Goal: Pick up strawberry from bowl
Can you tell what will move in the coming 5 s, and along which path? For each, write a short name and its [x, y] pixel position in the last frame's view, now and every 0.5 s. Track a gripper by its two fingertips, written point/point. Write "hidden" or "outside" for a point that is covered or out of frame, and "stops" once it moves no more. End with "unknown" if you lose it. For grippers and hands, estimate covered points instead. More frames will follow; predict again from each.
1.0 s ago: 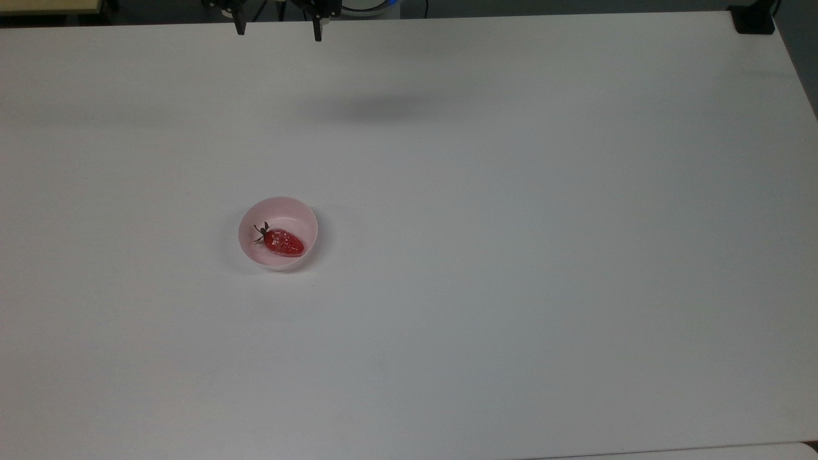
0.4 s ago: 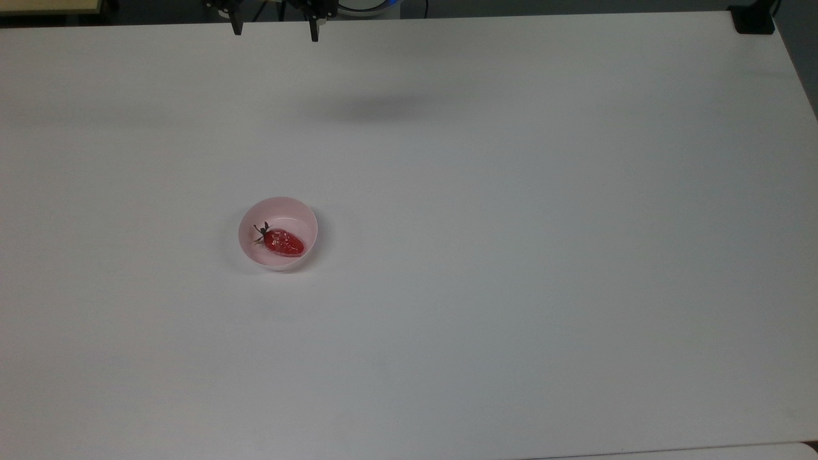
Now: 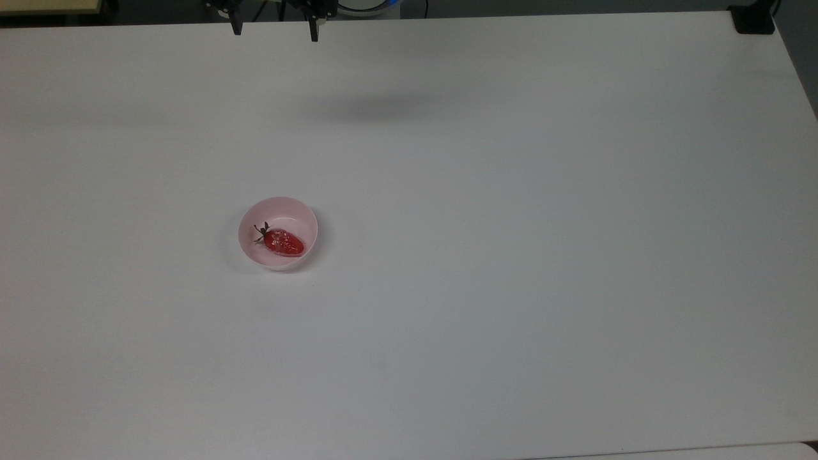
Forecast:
gripper: [241, 31]/[310, 37] [231, 63]/[300, 71] [229, 155]/[295, 163] [240, 209]/[297, 206] [244, 226]/[294, 215] [251, 241]/[297, 229] [259, 252]/[301, 240] [263, 253]/[293, 243] [263, 253]/[291, 244] [264, 251]/[291, 245] [257, 240]/[286, 234]

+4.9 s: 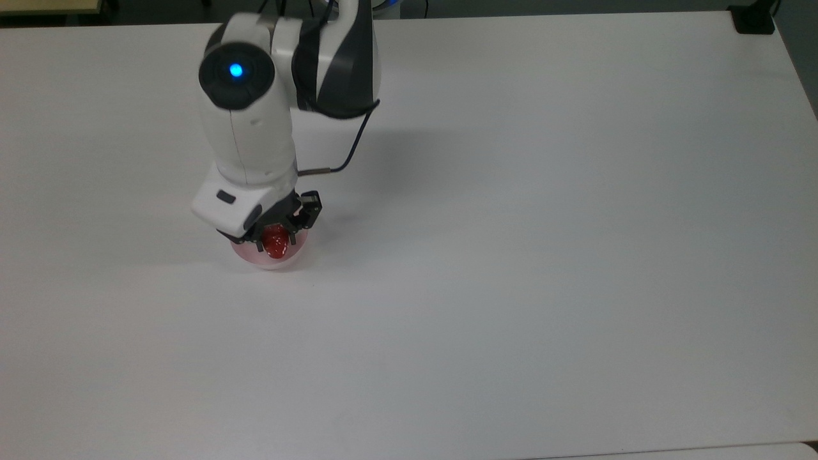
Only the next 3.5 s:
red toy strawberry: [275, 238] [261, 207] [165, 165] hidden [17, 111] hidden [17, 111] [17, 111]
gripper: [261, 247]/[289, 241] [248, 215]/[278, 210] [153, 172]/[184, 169] [110, 170]/[141, 169] [115, 176]/[152, 175] [111, 174]/[156, 174] [125, 109]/[188, 118] [183, 88]/[251, 95]

